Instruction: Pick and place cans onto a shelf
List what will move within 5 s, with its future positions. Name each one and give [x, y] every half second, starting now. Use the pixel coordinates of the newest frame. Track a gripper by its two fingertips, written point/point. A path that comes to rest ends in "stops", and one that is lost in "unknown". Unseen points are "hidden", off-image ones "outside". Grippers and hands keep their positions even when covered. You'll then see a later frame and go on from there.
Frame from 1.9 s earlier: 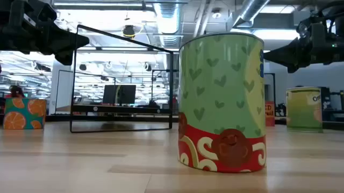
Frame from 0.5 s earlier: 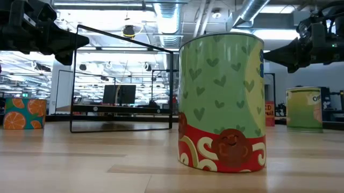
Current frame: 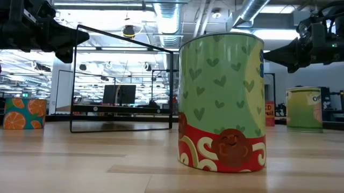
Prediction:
teal can with orange slices: [25, 114] [25, 114] [25, 114] [25, 114] [25, 114] [25, 114] [26, 113] [30, 110] [30, 112] [31, 114] [45, 90]
robot's left gripper: [88, 37]/[88, 37] [81, 9]/[81, 9] [82, 43]/[82, 43] [41, 73]/[41, 73] [29, 90]/[27, 88] [30, 92]/[27, 90] [28, 98]/[22, 97] [27, 102]/[21, 102] [32, 101]/[27, 102] [31, 104]/[29, 105] [38, 75]/[38, 74]

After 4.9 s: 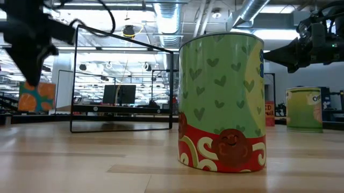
teal can with orange slices: [37, 97] [77, 63] [99, 83] [112, 96] [110, 99] stops
robot's left gripper: [35, 85]/[35, 85] [77, 55]/[77, 55] [107, 79]/[107, 79] [115, 91]/[115, 91] [112, 92]/[112, 92] [111, 96]/[111, 96] [111, 95]/[113, 95] [116, 80]/[117, 80] [129, 47]/[129, 47] [117, 51]/[117, 51] [117, 43]/[117, 43]

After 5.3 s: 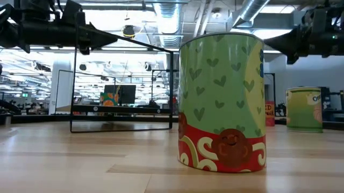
green and yellow Oranges can: hidden hidden hidden hidden hidden hidden hidden hidden [153, 77] [149, 78] [141, 79]
robot's left gripper: [117, 40]/[117, 39] [119, 53]/[119, 53] [125, 53]/[125, 53] [125, 54]/[125, 54] [125, 55]/[125, 55] [125, 55]/[125, 55] [125, 55]/[125, 55] [126, 54]/[126, 54] [125, 56]/[125, 56] [123, 60]/[123, 60] [123, 60]/[123, 60]
robot's right gripper: [263, 41]/[263, 42] [262, 24]/[262, 25] [222, 45]/[222, 46] [196, 73]/[197, 74] [192, 92]/[192, 92] [190, 99]/[190, 97] [192, 99]/[191, 98] [192, 98]/[192, 98] [171, 72]/[171, 71] [147, 68]/[147, 68] [144, 65]/[144, 65]

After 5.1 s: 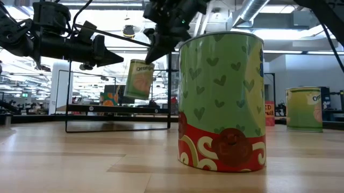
green and yellow Oranges can: [139, 79] [143, 83] [144, 83] [145, 86] stops
robot's right gripper: [147, 63]/[146, 63] [150, 63]/[150, 63] [152, 63]/[151, 63] [152, 62]/[149, 62] [153, 47]/[152, 47] [175, 52]/[175, 52] [220, 68]/[220, 68] [255, 92]/[258, 92] [258, 105]/[261, 103] [258, 100]/[262, 98] [258, 101]/[261, 100]

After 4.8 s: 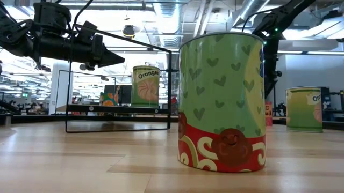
red and white Mixed Fruit can: [262, 114] [261, 114] hidden [165, 52] [153, 61] [140, 74] [135, 82] [133, 85] [132, 85] stops
robot's left gripper: [124, 60]/[124, 60] [124, 60]/[124, 60] [124, 60]/[124, 60] [125, 58]/[125, 58] [123, 66]/[123, 66] [121, 72]/[121, 72] [121, 72]/[121, 72] [121, 72]/[121, 72] [121, 72]/[121, 72] [121, 72]/[121, 72] [123, 66]/[123, 66]
robot's right gripper: [259, 100]/[263, 99] [258, 109]/[261, 107] [232, 86]/[232, 86] [186, 42]/[186, 42] [156, 53]/[156, 53] [150, 65]/[149, 65] [145, 69]/[145, 69] [142, 72]/[141, 72] [142, 72]/[141, 72] [142, 72]/[140, 72] [140, 72]/[138, 71]

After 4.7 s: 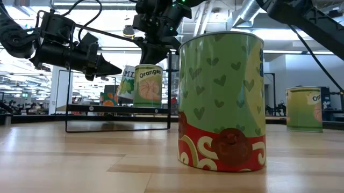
red and white Mixed Fruit can: [131, 84] [130, 83] [129, 82] [129, 82] [131, 83] [130, 87] [126, 92] [125, 91] [129, 91] [133, 92] [134, 92]
robot's left gripper: [121, 72]/[121, 72] [126, 62]/[126, 61] [128, 69]/[130, 64] [124, 75]/[126, 70] [124, 76]/[125, 74] [124, 76]/[124, 76] [123, 77]/[124, 77] [122, 79]/[122, 79] [128, 74]/[128, 74] [131, 79]/[131, 79] [131, 79]/[131, 79]
robot's right gripper: [142, 72]/[140, 72] [140, 71]/[138, 71] [140, 71]/[138, 71] [137, 70]/[135, 69] [137, 69]/[135, 69] [134, 68]/[132, 67] [138, 66]/[136, 65] [167, 42]/[167, 42] [171, 48]/[171, 48] [175, 52]/[175, 52] [177, 56]/[176, 56]

